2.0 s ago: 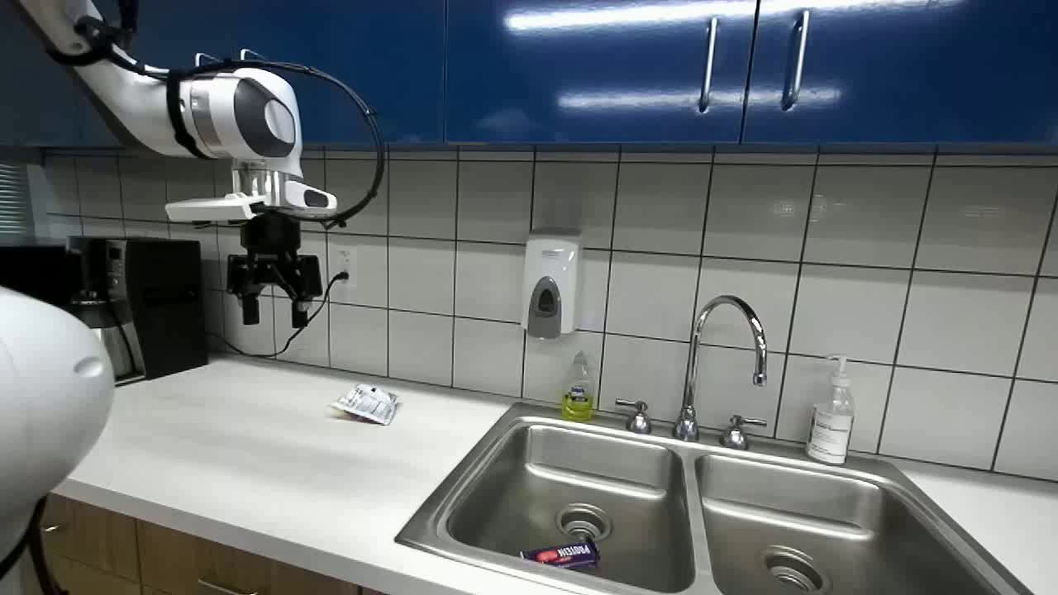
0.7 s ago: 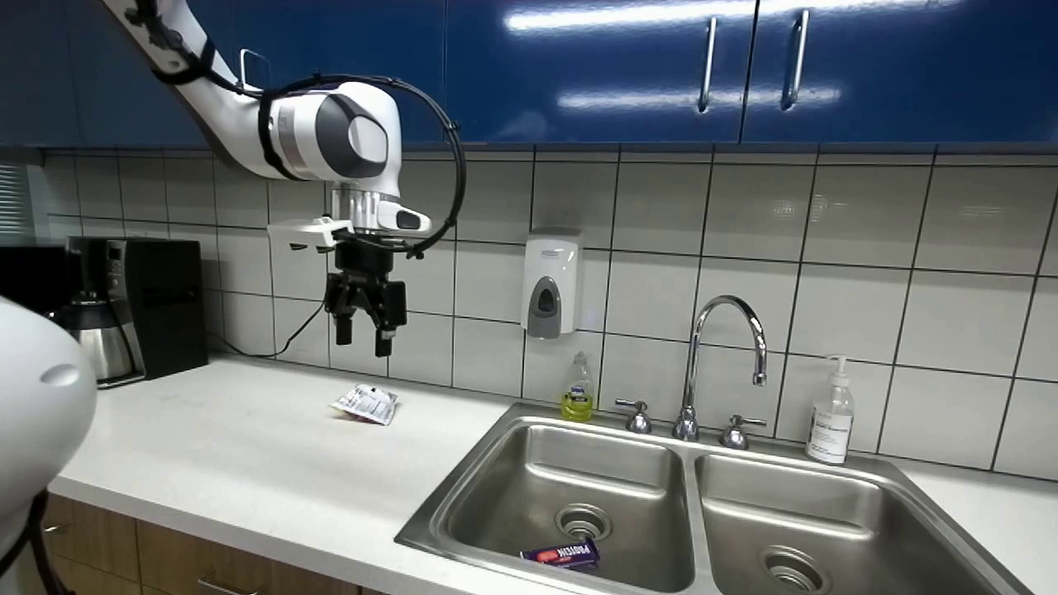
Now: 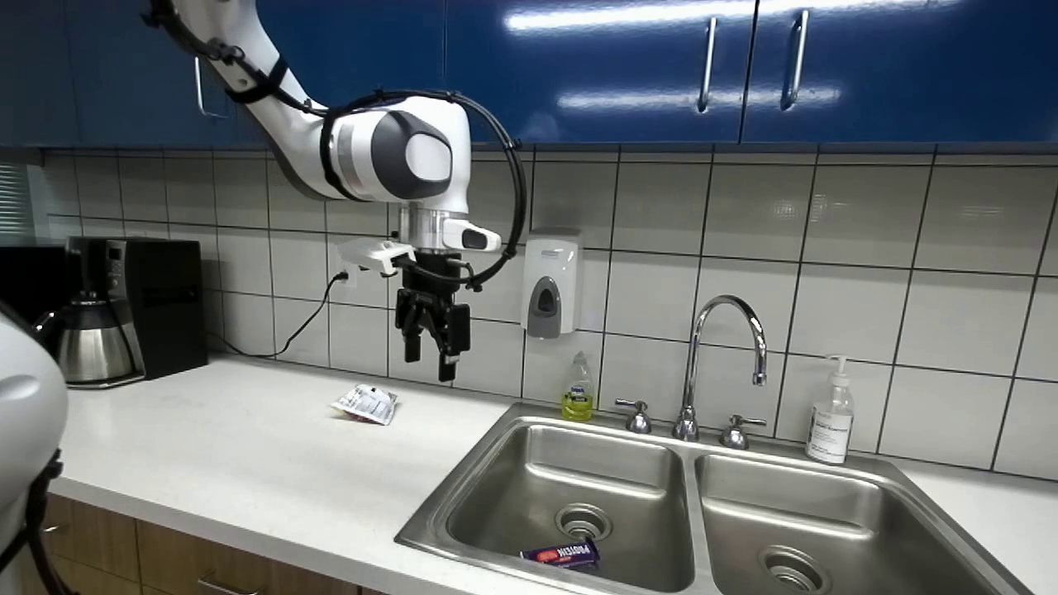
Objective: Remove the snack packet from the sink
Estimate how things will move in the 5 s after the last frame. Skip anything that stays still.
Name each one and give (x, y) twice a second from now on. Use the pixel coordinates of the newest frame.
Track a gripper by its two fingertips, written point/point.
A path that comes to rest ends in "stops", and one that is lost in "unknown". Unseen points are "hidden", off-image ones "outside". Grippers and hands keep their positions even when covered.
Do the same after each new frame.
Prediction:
gripper: (449, 380)/(413, 363) (497, 420)/(460, 400) (536, 458)/(497, 439) (565, 489)/(526, 469) (586, 529)/(546, 507) (590, 536)/(550, 515) (585, 537)/(546, 515) (561, 544)/(531, 517) (564, 555)/(539, 526) (572, 560)/(549, 532) (570, 566)/(549, 539)

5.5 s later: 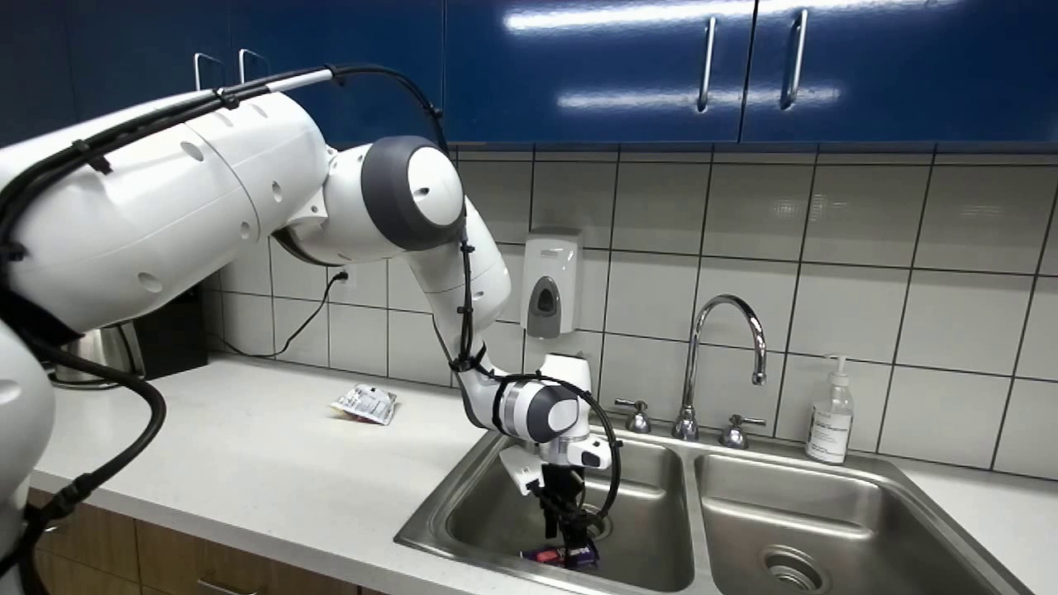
purple protein bar: (560, 555) (560, 555) (560, 551) (558, 510) (543, 458) (505, 442) (443, 445) (383, 463) (352, 477) (349, 484) (349, 489)
gripper: (573, 566)/(551, 539) (567, 563)/(558, 551) (567, 562)/(559, 552) (569, 517)/(561, 509) (551, 458)/(541, 452) (522, 446)/(508, 444) (457, 446)/(440, 447) (392, 462)/(373, 464) (364, 474)/(344, 477) (359, 483)/(338, 487) (361, 486)/(337, 490)

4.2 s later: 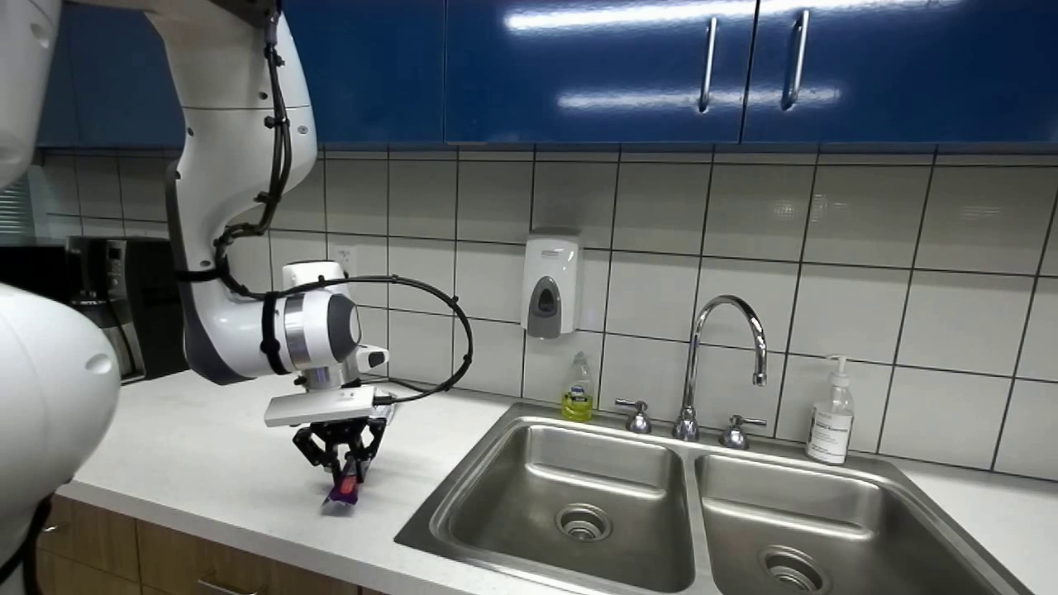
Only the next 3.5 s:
gripper: (361, 478)/(340, 482) (359, 485)/(338, 489) (368, 482)/(331, 489) (379, 472)/(324, 481) (385, 456)/(333, 457) (394, 445)/(344, 441) (384, 456)/(335, 452) (379, 460)/(328, 456)

